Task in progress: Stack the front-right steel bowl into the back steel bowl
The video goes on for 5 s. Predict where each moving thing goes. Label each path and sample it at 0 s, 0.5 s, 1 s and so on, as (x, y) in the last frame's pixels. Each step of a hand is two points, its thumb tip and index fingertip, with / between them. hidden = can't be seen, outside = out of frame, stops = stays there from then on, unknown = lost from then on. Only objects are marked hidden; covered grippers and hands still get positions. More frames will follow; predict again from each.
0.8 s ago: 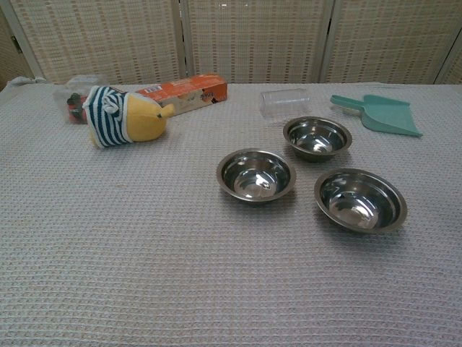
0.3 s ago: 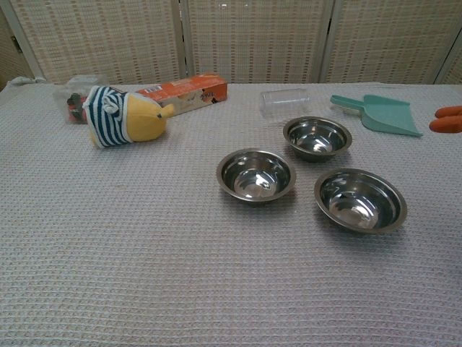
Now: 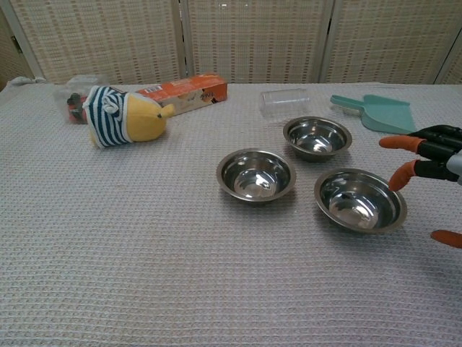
steel bowl: (360, 201) (360, 201) (346, 155) (274, 150) (252, 164) (257, 176) stops
steel bowl: (317, 139) (317, 139) (317, 139) (317, 139) (317, 139) (317, 139) (317, 139) (317, 125) (279, 139) (263, 163) (259, 173)
robot hand with orange fingertips: (432, 235)/(392, 189) (383, 233)/(378, 227) (376, 183)/(373, 178) (302, 172)/(299, 165) (288, 181)/(261, 142) (325, 169)/(291, 116) (333, 161)/(319, 133) (324, 153)/(324, 145) (289, 170)/(292, 165) (278, 192)/(279, 187) (313, 180)/(283, 123)

